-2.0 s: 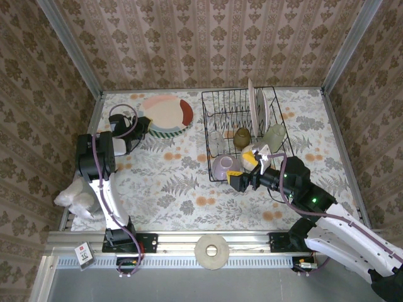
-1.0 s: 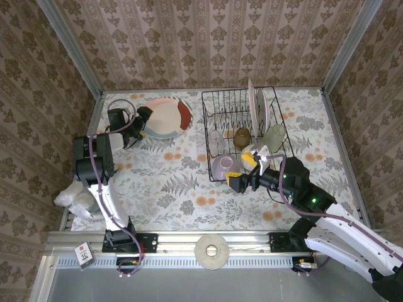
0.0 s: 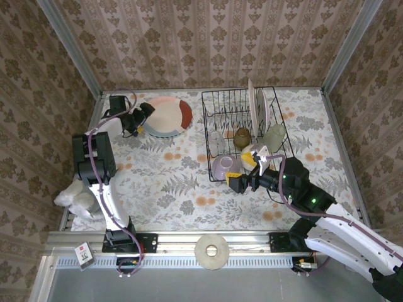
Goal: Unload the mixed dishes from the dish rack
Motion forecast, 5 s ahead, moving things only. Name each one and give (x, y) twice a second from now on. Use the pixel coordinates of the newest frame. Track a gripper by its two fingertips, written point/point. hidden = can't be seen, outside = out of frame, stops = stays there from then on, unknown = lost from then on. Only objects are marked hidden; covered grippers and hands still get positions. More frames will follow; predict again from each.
robot's left gripper: (143, 127)/(153, 112) (140, 126)/(153, 112) (147, 119)/(164, 110) (154, 123)/(177, 123) (160, 138)/(179, 142) (180, 149)/(196, 156) (178, 151)/(194, 157) (175, 153)/(192, 156) (181, 153)/(195, 161) stops
robot's right gripper: (226, 173)/(241, 157) (226, 173)/(241, 157) (228, 170)/(245, 155) (230, 157)/(250, 146) (233, 127)/(259, 122) (237, 115)/(261, 111) (239, 115)/(258, 110) (244, 111)/(257, 108) (245, 106)/(254, 104) (248, 103)/(255, 103) (253, 104)/(257, 103)

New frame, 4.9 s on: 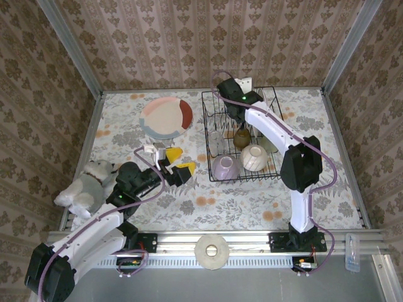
multicoloured squiggle plate: (253, 108) (254, 108) (254, 107) (253, 107) (251, 107) (250, 106) (248, 106) (241, 113) (225, 121) (217, 129) (216, 132)
robot's left gripper: (182, 151)/(194, 163) (182, 151)/(194, 163) (183, 151)/(194, 163) (183, 151)/(194, 164) (183, 151)/(194, 163) (182, 151)/(194, 161) (183, 147)/(194, 154) (182, 142)/(191, 145) (179, 138)/(186, 138) (182, 135)/(187, 135) (188, 135)/(190, 134)
robot's right gripper: (252, 103)/(257, 103) (255, 104)/(256, 104) (255, 103)/(255, 103) (259, 97)/(260, 97) (263, 96)/(264, 96) (270, 108)/(271, 108) (272, 111)/(273, 111) (265, 119)/(265, 119) (251, 124)/(251, 125) (243, 133)/(243, 134) (240, 136)/(240, 137)

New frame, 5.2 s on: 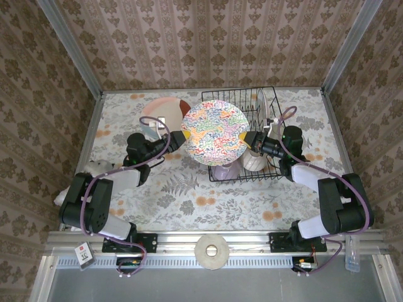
multicoloured squiggle plate: (215, 133) (214, 133) (213, 131) (196, 120) (171, 109) (164, 114) (163, 116) (163, 117) stops
robot's left gripper: (188, 134)/(190, 133) (189, 135)/(189, 134) (188, 136)/(188, 135) (175, 127)/(175, 126) (147, 119)/(147, 118) (148, 124)/(148, 124) (147, 126)/(147, 125) (147, 126)/(147, 124) (146, 128)/(147, 121) (141, 133)/(147, 120) (142, 132)/(149, 118)
robot's right gripper: (239, 136)/(240, 136) (239, 135)/(239, 136) (238, 135)/(238, 136) (233, 133)/(236, 137) (233, 136)/(238, 137) (232, 139)/(238, 140) (231, 141)/(237, 140) (229, 142)/(236, 141) stops

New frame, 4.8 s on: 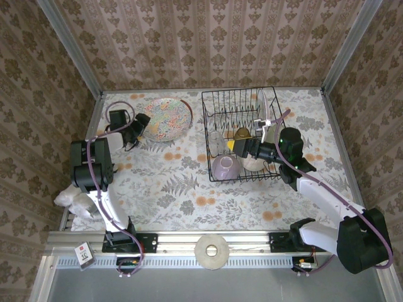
white plate with Chinese characters: (263, 112) (263, 112) (263, 112) (263, 112) (263, 112) (263, 112) (263, 112) (263, 112) (263, 112) (263, 111) (263, 104)
robot's left gripper: (141, 134)/(148, 120) (142, 129)/(150, 114) (137, 132)/(148, 118) (158, 130)/(174, 127) (183, 146)/(195, 154) (184, 150)/(195, 159) stops
robot's right gripper: (228, 143)/(235, 142) (228, 144)/(235, 143) (228, 144)/(237, 142) (241, 131)/(256, 130) (254, 113)/(276, 114) (256, 113)/(275, 112) (260, 111)/(271, 109) (265, 109)/(270, 108) (268, 108)/(270, 108) (269, 109)/(270, 108) (274, 100)/(275, 100)

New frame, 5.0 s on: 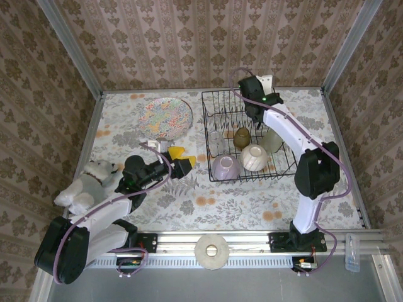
white plate with Chinese characters: (263, 104) (263, 99) (253, 102) (237, 113) (226, 123) (219, 130) (219, 129) (215, 129) (208, 127) (196, 124) (171, 116)
robot's left gripper: (184, 149)/(194, 157) (185, 150)/(195, 158) (183, 150)/(194, 156) (176, 145)/(186, 148) (186, 141)/(194, 143) (197, 143)/(204, 144) (198, 143)/(202, 142) (197, 139)/(199, 139) (196, 138)/(197, 138) (174, 129)/(175, 128) (149, 122)/(150, 121)
robot's right gripper: (274, 100)/(275, 100) (275, 97)/(277, 97) (271, 100)/(272, 100) (257, 115)/(258, 115) (245, 128)/(245, 128) (239, 134)/(240, 134) (239, 133)/(240, 134) (237, 135)/(237, 135) (235, 135)/(237, 136) (229, 131)/(238, 135) (228, 132)/(238, 135)

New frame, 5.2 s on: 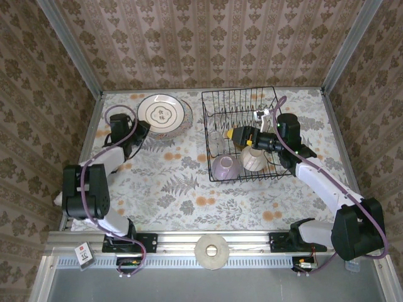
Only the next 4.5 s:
robot's left gripper: (148, 126)/(149, 125) (148, 121)/(149, 120) (151, 123)/(151, 122) (151, 124)/(152, 122) (148, 126)/(152, 117) (132, 121)/(143, 106) (145, 116)/(163, 108) (182, 141)/(199, 145) (190, 150)/(202, 159) (197, 148)/(205, 158)
robot's right gripper: (228, 133)/(238, 136) (228, 135)/(238, 137) (226, 137)/(236, 138) (225, 137)/(235, 138) (225, 138)/(236, 139) (225, 139)/(236, 140) (233, 135)/(248, 136) (262, 128)/(286, 133) (268, 128)/(290, 133) (266, 127)/(289, 131)

